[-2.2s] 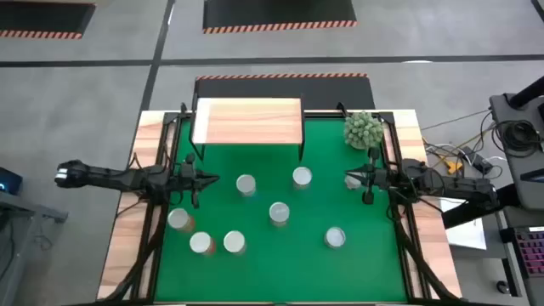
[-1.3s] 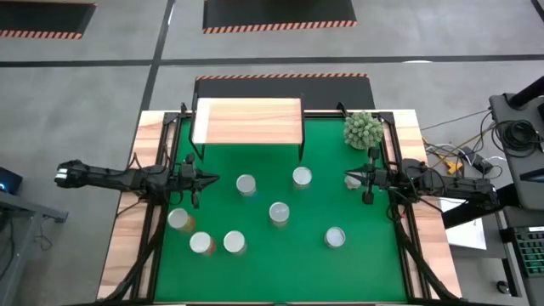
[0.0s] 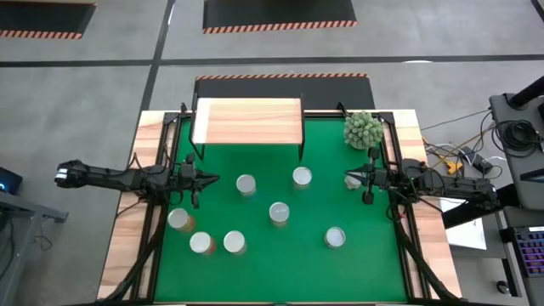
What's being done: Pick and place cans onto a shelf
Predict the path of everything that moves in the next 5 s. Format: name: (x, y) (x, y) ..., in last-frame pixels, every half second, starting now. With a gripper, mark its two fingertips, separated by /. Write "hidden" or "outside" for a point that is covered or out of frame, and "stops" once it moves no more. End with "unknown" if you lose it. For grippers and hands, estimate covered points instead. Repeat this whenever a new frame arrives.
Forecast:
robot's left gripper: (220, 177)/(220, 177) (220, 177)/(220, 177) (220, 177)/(220, 177) (220, 177)/(220, 177) (213, 165)/(213, 165) (199, 161)/(199, 161) (202, 162)/(202, 162) stops
robot's right gripper: (341, 175)/(341, 175) (341, 175)/(341, 175) (341, 175)/(341, 175) (343, 170)/(343, 170) (345, 168)/(345, 168) (346, 164)/(346, 164) (328, 166)/(328, 166) (298, 184)/(298, 184) (285, 207)/(285, 207) (283, 213)/(283, 213) (281, 213)/(281, 206)

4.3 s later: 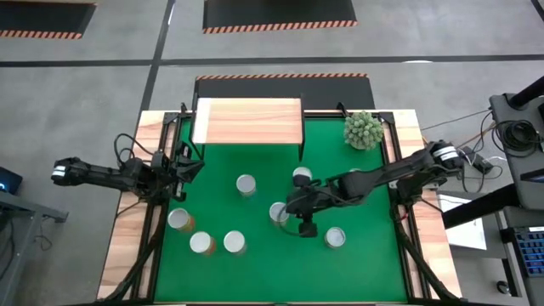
olive-green labeled can: (279, 214) (279, 214) (279, 214) (279, 214) (276, 214) (278, 181) (281, 148) (283, 122) (286, 128) stops
robot's right gripper: (285, 212)/(285, 212) (282, 214)/(282, 213) (282, 217)/(283, 200) (283, 227)/(282, 206) (277, 222)/(277, 206) (277, 215)/(278, 198) (271, 151)/(276, 134) (284, 127)/(288, 113) (286, 132)/(289, 118) (284, 130)/(288, 112) (288, 136)/(290, 119)

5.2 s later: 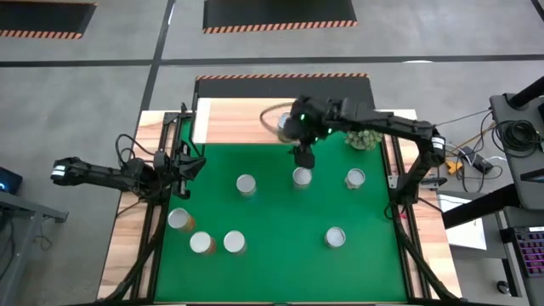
robot's left gripper: (205, 159)/(205, 159) (206, 159)/(206, 159) (206, 159)/(206, 159) (206, 159)/(206, 159) (201, 167)/(201, 167) (237, 181)/(237, 181) (218, 228)/(218, 228) (203, 247)/(203, 247) (196, 235)/(200, 251) stops
robot's right gripper: (288, 151)/(288, 139) (293, 136)/(293, 135) (293, 133)/(293, 133) (294, 135)/(294, 135) (299, 180)/(299, 180) (309, 191)/(309, 191) (321, 185)/(321, 185) stops

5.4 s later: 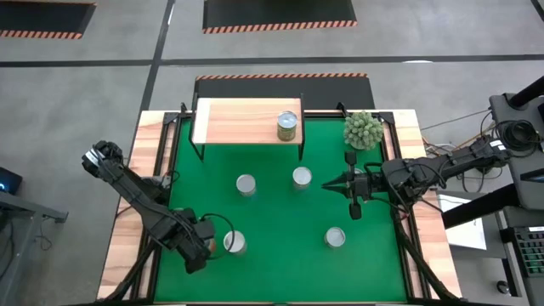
red and green labeled can: (202, 244) (202, 244) (202, 244) (202, 244) (203, 244) (203, 244) (214, 215) (227, 178) (240, 142) (243, 118) (247, 118)
robot's left gripper: (196, 235)/(202, 258) (199, 234)/(202, 257) (201, 232)/(203, 255) (200, 227)/(203, 250) (201, 228)/(204, 251) (201, 229)/(204, 252) (202, 232)/(205, 251) (215, 193)/(223, 212) (225, 129)/(236, 147) (234, 105)/(246, 116) (240, 105)/(251, 117)

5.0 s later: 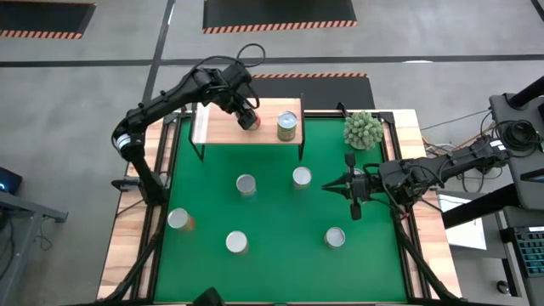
red and green labeled can: (247, 118) (235, 124) (235, 124) (235, 124) (235, 124) (235, 124) (231, 125) (223, 126) (218, 127) stops
robot's left gripper: (240, 105)/(251, 117) (240, 106)/(251, 120) (236, 105)/(245, 121) (224, 116)/(226, 119) (221, 127)/(221, 127) (237, 107)/(237, 107) (235, 114)/(235, 114) (216, 118)/(216, 118) (214, 111)/(214, 111) (243, 164)/(243, 164) (238, 195)/(238, 195)

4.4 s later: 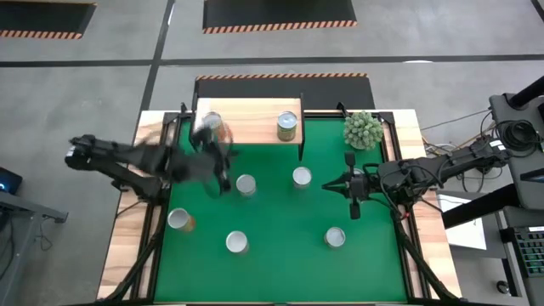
silver-topped dark green can: (302, 178) (302, 178) (302, 178) (302, 178) (302, 178) (300, 179) (299, 181) (301, 183) (298, 190) (279, 165) (249, 123)
robot's left gripper: (240, 151)/(240, 151) (236, 187)/(236, 187) (241, 204)/(241, 204) (231, 193)/(231, 193) (228, 188)/(228, 188) (228, 188)/(228, 188) (228, 188)/(228, 188) (226, 182)/(226, 182) (226, 181)/(226, 181) (200, 149)/(200, 149) (200, 149)/(200, 149)
robot's right gripper: (321, 187)/(321, 187) (316, 183)/(316, 183) (318, 180)/(318, 180) (314, 171)/(314, 168) (314, 178)/(318, 163) (303, 190)/(306, 173) (295, 187)/(298, 173) (298, 191)/(300, 177) (296, 200)/(296, 183) (280, 174)/(281, 154) (246, 131)/(246, 112)

